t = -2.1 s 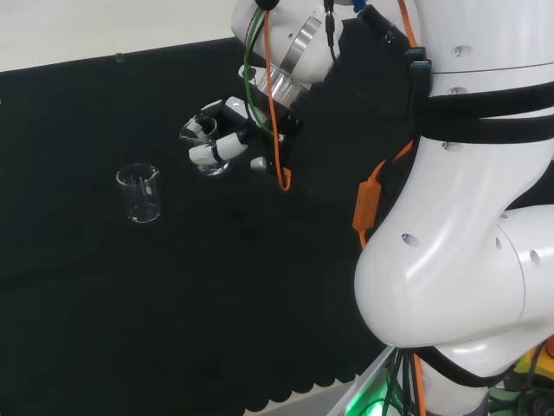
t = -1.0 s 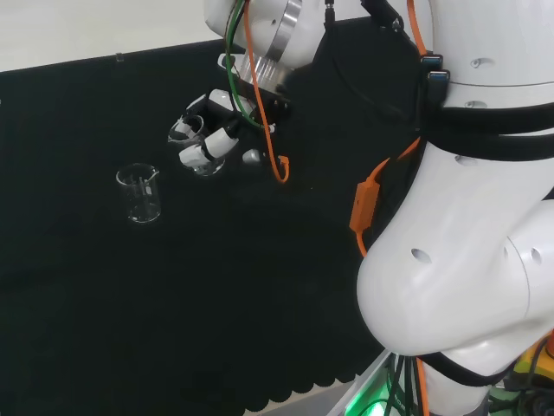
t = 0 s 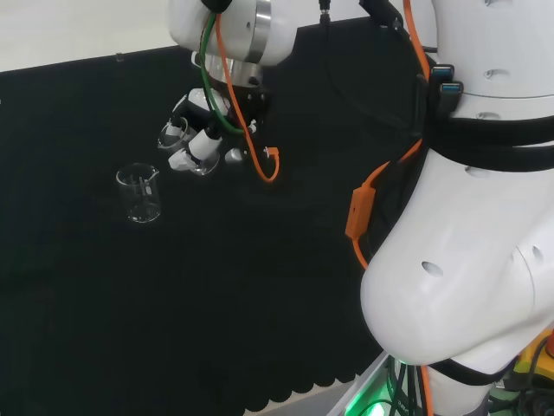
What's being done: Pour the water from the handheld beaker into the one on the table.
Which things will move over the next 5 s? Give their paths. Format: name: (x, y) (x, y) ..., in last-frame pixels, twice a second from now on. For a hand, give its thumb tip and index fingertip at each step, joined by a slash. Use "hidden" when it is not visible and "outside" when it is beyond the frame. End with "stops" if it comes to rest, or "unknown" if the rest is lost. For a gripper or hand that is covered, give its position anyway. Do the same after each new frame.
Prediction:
clear glass beaker: (189, 146) (183, 146) (179, 146) (178, 148) (176, 150) (176, 150) (174, 152) (172, 154) (171, 156) (170, 156) (167, 153)
black and white robot hand: (172, 164)/(171, 132) (167, 164)/(164, 132) (164, 167)/(161, 134) (164, 169)/(160, 136) (164, 172)/(158, 139) (163, 172)/(156, 140) (163, 174)/(155, 142) (162, 177)/(153, 145) (162, 179)/(152, 146) (162, 179)/(152, 146) (159, 176)/(150, 144)

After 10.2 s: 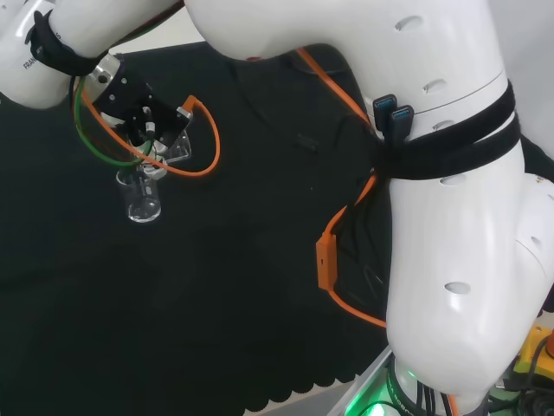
clear glass beaker: (161, 151) (159, 152) (158, 153) (160, 153) (160, 153) (159, 151) (159, 149) (159, 147) (157, 143) (156, 137) (158, 131)
black and white robot hand: (156, 176)/(145, 143) (154, 177)/(144, 144) (153, 178)/(143, 145) (155, 178)/(144, 145) (155, 178)/(144, 145) (155, 176)/(144, 143) (155, 174)/(144, 141) (154, 172)/(143, 139) (153, 168)/(142, 135) (151, 162)/(141, 129) (150, 155)/(142, 122)

